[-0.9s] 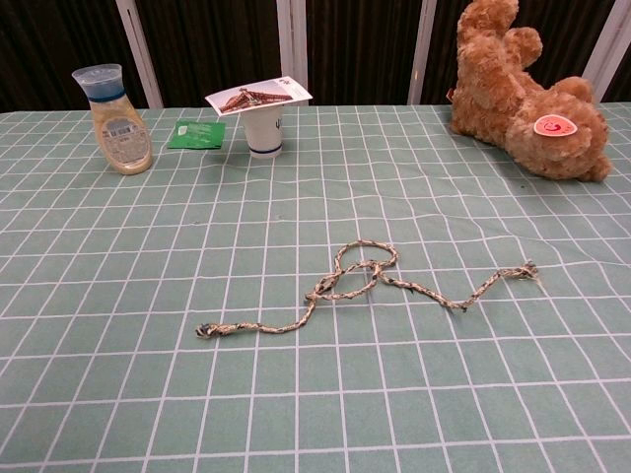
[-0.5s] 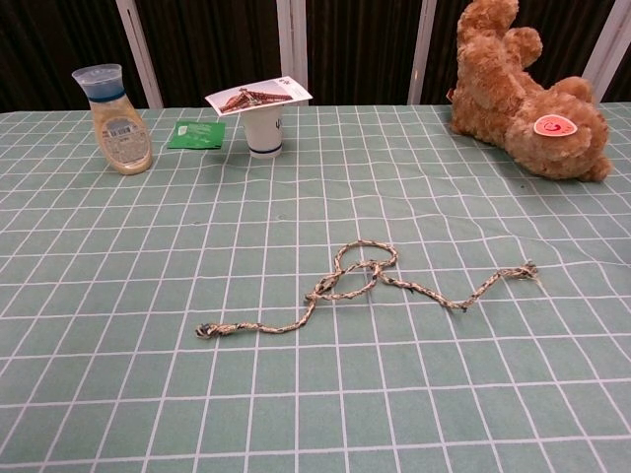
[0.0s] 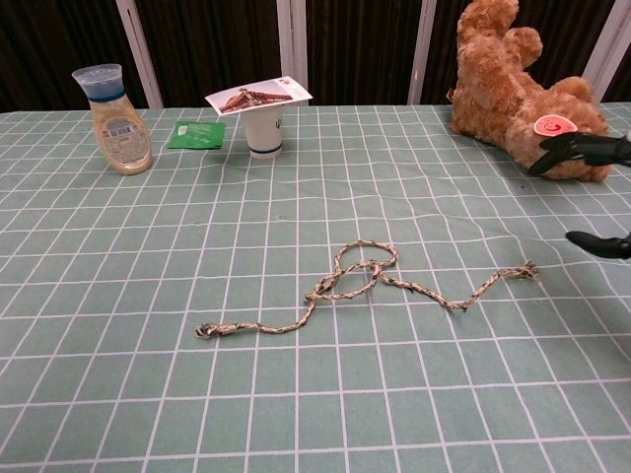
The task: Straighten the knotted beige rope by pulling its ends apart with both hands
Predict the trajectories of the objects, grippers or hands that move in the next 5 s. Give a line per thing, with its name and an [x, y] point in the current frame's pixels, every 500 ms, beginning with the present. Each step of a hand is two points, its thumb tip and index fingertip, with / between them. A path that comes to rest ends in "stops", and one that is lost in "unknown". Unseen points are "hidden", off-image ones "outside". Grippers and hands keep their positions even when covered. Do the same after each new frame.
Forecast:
left robot hand: outside outside outside outside outside outside outside outside [121, 282]/[157, 228] [180, 305]/[207, 262] [228, 336]/[246, 304]
right robot hand: [568, 236]/[530, 172] [508, 271]/[484, 233] [519, 270]/[504, 247] [512, 280]/[500, 262] [509, 282]/[504, 269] [513, 278]/[507, 267] [513, 279]/[513, 270] [515, 275]/[517, 266] [521, 268]/[523, 260] [528, 263]/[530, 255] [535, 258]/[537, 250]

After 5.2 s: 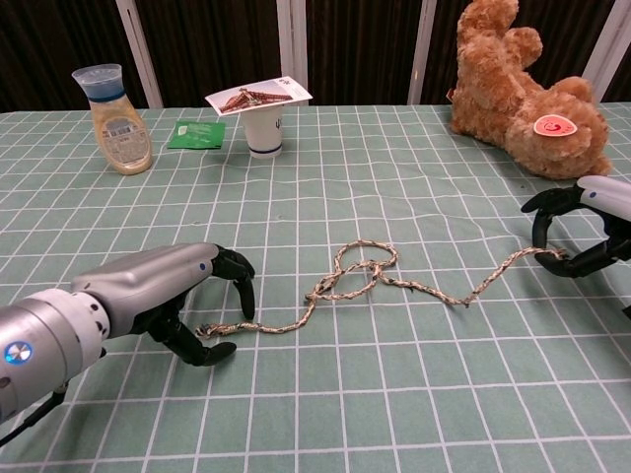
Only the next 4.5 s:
beige braided rope: [368, 284] [369, 284] [370, 283] [364, 279] [346, 268] [317, 263] [315, 263] [316, 263] [320, 279] [330, 290]
left robot hand: [234, 347]/[249, 316] [236, 343]/[246, 325] [235, 336]/[240, 328] [195, 305]/[200, 298] [98, 244]/[104, 236] [0, 210]/[2, 203] outside outside [0, 279]/[0, 270] outside
right robot hand: [537, 256]/[539, 248] [539, 255]/[541, 247] [543, 257]/[545, 249] [568, 245]/[570, 237] [613, 220]/[616, 212] outside outside outside outside outside

